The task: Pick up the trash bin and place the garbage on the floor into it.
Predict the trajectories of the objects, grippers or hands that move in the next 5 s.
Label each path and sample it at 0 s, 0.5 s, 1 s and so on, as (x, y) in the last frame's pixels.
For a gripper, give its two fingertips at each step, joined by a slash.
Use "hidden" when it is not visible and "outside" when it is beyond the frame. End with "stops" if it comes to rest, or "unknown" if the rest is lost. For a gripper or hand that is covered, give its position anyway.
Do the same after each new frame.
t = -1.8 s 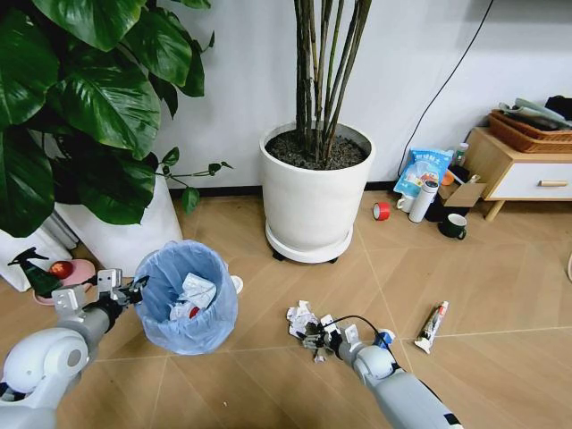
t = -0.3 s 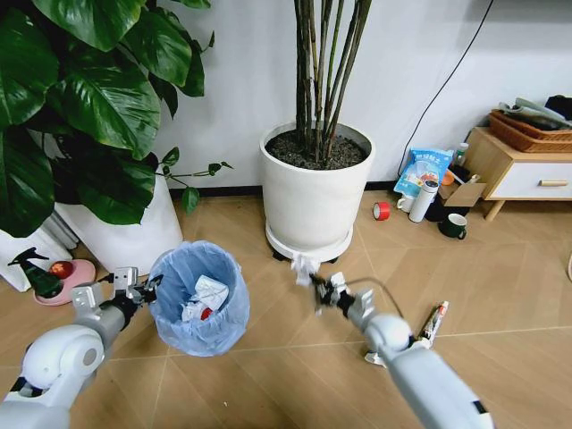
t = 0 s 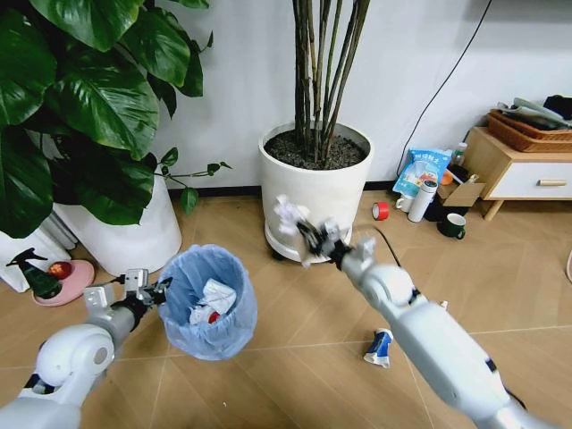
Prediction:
crumpled white paper: (290, 215) (200, 221) (189, 270) (191, 281) (192, 293) (193, 302) stops
crumpled brown paper: (307, 246) (226, 258) (223, 290) (224, 293) (224, 295) stops
crushed blue and white cup: (379, 349) (379, 349) hidden hidden hidden (379, 349) (379, 349) (379, 349) (379, 349) (379, 344) (382, 331)
robot's right gripper: (298, 224)/(298, 224) (214, 228)/(214, 228) (216, 254)/(206, 264) (230, 248)/(205, 272) (242, 241)/(216, 262) (295, 227)/(267, 239) (373, 274)/(345, 277) (400, 330)/(372, 324) (393, 340)/(369, 335) (384, 339)/(375, 337) (382, 331)/(379, 330)

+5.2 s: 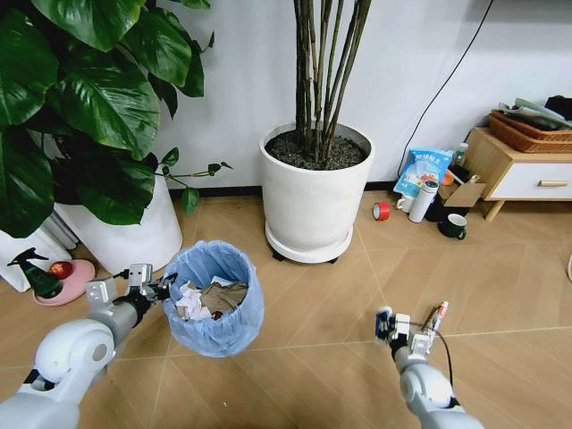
trash bin with blue liner: (213, 298) (217, 301) (220, 303) (219, 301) (214, 298) (202, 296) (195, 295) (190, 299) (191, 299) stops
crumpled white paper: (192, 304) (196, 306) (198, 307) (198, 307) (194, 306) (184, 305) (178, 305) (173, 308) (174, 309) stops
crumpled brown paper: (223, 298) (227, 300) (229, 301) (227, 300) (223, 298) (213, 296) (206, 296) (202, 299) (203, 300) stops
crushed blue and white cup: (383, 326) (315, 266) (245, 243) (201, 265) (197, 275) (183, 286) (176, 284) (172, 289) (173, 289) stops
robot's left gripper: (177, 277)/(177, 277) (181, 279)/(182, 279) (185, 279)/(185, 279) (183, 278)/(183, 278) (179, 275)/(179, 275) (165, 273)/(165, 273) (158, 273)/(158, 273) (153, 277)/(153, 277) (155, 278)/(156, 278) stops
robot's right gripper: (382, 308)/(379, 307) (331, 232)/(328, 232) (226, 219)/(223, 221) (203, 255)/(196, 259) (214, 249)/(191, 263) (279, 219)/(249, 229) (410, 261)/(378, 259) (467, 323)/(435, 313) (465, 339)/(435, 327) (448, 339)/(428, 330) (438, 337)/(434, 336)

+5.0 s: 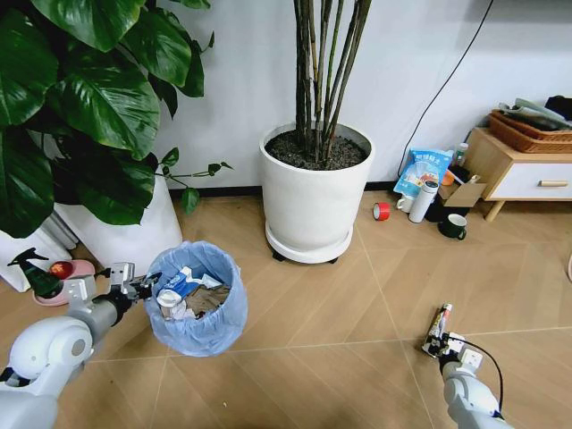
trash bin with blue liner: (196, 298) (196, 298) (197, 298) (198, 298) (201, 298) (203, 298) (205, 298) (208, 300) (211, 299) (222, 293) (222, 292)
crumpled white paper: (179, 308) (179, 308) (180, 308) (181, 307) (184, 307) (186, 307) (187, 308) (190, 311) (193, 310) (204, 304) (204, 302)
crumpled brown paper: (207, 299) (208, 299) (209, 299) (210, 298) (213, 298) (215, 298) (216, 299) (219, 301) (222, 300) (232, 294) (231, 293)
crushed blue and white cup: (177, 287) (178, 286) (179, 286) (180, 285) (183, 285) (185, 285) (186, 286) (189, 288) (193, 287) (204, 281) (204, 280)
toothpaste tube: (438, 330) (437, 329) (437, 329) (436, 329) (436, 328) (435, 327) (433, 315) (423, 257) (351, 219) (256, 216) (215, 225)
robot's left gripper: (159, 276)/(159, 276) (161, 274)/(161, 274) (162, 274)/(162, 274) (162, 274)/(162, 274) (164, 274)/(165, 274) (167, 273)/(167, 273) (167, 274)/(167, 273) (171, 277)/(171, 277) (175, 276)/(175, 276) (187, 269)/(187, 269) (186, 267)/(186, 267)
robot's right gripper: (438, 337)/(434, 336) (437, 338)/(437, 338) (442, 330)/(441, 330) (449, 334)/(438, 330) (449, 339)/(423, 330) (439, 337)/(428, 333) (431, 334)/(431, 334) (423, 272)/(423, 272) (349, 236)/(349, 236) (266, 233)/(266, 234) (227, 246)/(227, 246)

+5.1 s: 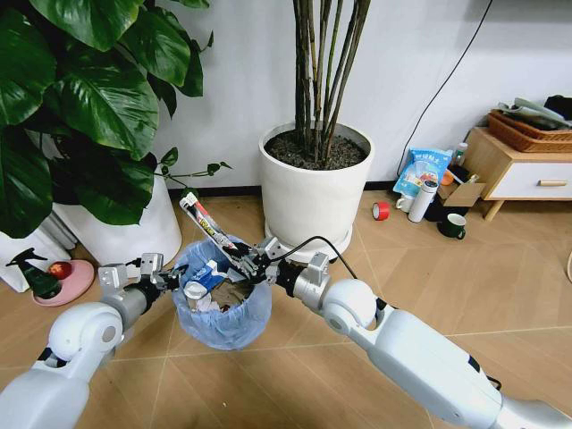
crumpled brown paper: (231, 293) (228, 294) (223, 295) (219, 298) (219, 297) (218, 297) (219, 297) (220, 297) (220, 296) (218, 294) (218, 292)
crushed blue and white cup: (204, 281) (200, 281) (196, 283) (191, 285) (191, 284) (191, 283) (191, 283) (192, 283) (192, 283) (190, 282) (190, 279)
toothpaste tube: (210, 228) (209, 260) (205, 276) (201, 278) (201, 277) (200, 276) (200, 276) (201, 276) (201, 276) (200, 274) (199, 271)
robot's left gripper: (186, 268)/(186, 268) (185, 267)/(185, 267) (179, 268)/(180, 268) (176, 271)/(176, 271) (175, 272)/(175, 272) (176, 271)/(176, 271) (175, 270)/(176, 270) (176, 270)/(176, 270) (176, 270)/(176, 270) (176, 270)/(176, 270) (172, 267)/(172, 267)
robot's right gripper: (228, 246)/(226, 249) (235, 239)/(218, 255) (303, 226)/(275, 240) (322, 227)/(292, 238) (321, 227)/(291, 238) (319, 228)/(289, 240) (314, 231)/(284, 243) (310, 234)/(281, 246) (307, 236)/(278, 248) (315, 239)/(286, 250) (337, 269)/(314, 280)

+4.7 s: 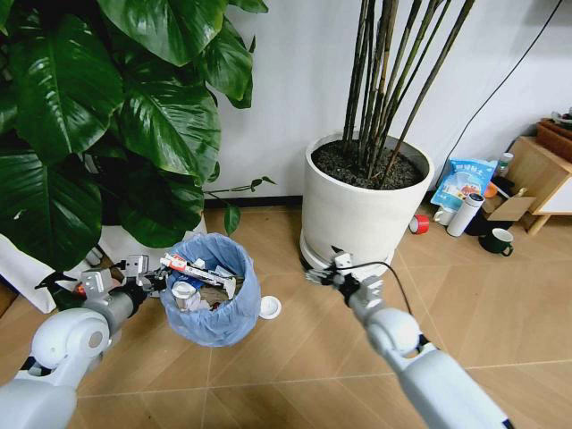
round white lid: (269, 307) (269, 307) (269, 307) (269, 307) (269, 307) (269, 307) (269, 307) (269, 307) (275, 304) (277, 303) (278, 297)
robot's right gripper: (330, 248)/(303, 259) (336, 279)/(314, 291) (304, 295)/(282, 305) (298, 298)/(276, 307) (295, 294)/(274, 302) (292, 298)/(271, 305) (291, 301)/(270, 307) (290, 301)/(272, 307) (286, 303)/(280, 305) (284, 303)/(284, 303) (285, 295)/(284, 295)

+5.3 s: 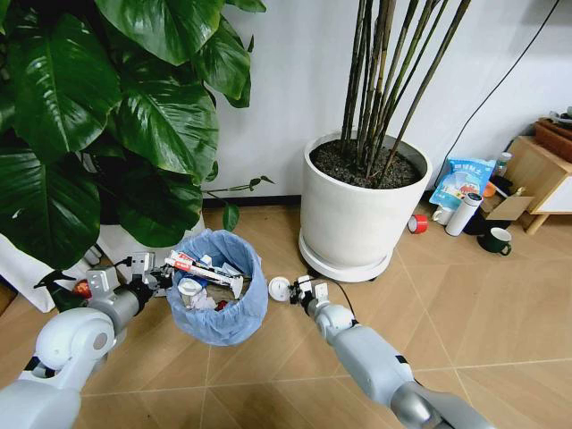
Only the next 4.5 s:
trash bin with blue liner: (216, 288) (216, 295) (218, 301) stops
crumpled white paper: (199, 299) (198, 307) (200, 311) stops
crumpled brown paper: (223, 291) (223, 298) (224, 305) stops
crushed blue and white cup: (196, 278) (195, 285) (198, 290) stops
toothpaste tube: (204, 270) (204, 279) (207, 284) stops
round white lid: (280, 289) (288, 248) (265, 209) (255, 236) (244, 262) (235, 283) stops
robot's left gripper: (180, 264)/(180, 264) (180, 271)/(180, 271) (184, 276)/(184, 276) (188, 272)/(188, 272) (187, 272)/(187, 272) (182, 276)/(182, 276) (181, 276)/(182, 276) (185, 275)/(185, 275) stops
robot's right gripper: (289, 285)/(289, 285) (298, 246)/(298, 246) (277, 205)/(277, 205) (234, 243)/(234, 243) (236, 239)/(221, 250) (298, 226)/(268, 237) (360, 238)/(326, 245) (394, 251)/(357, 256) (413, 259)/(372, 262) (414, 259)/(373, 263)

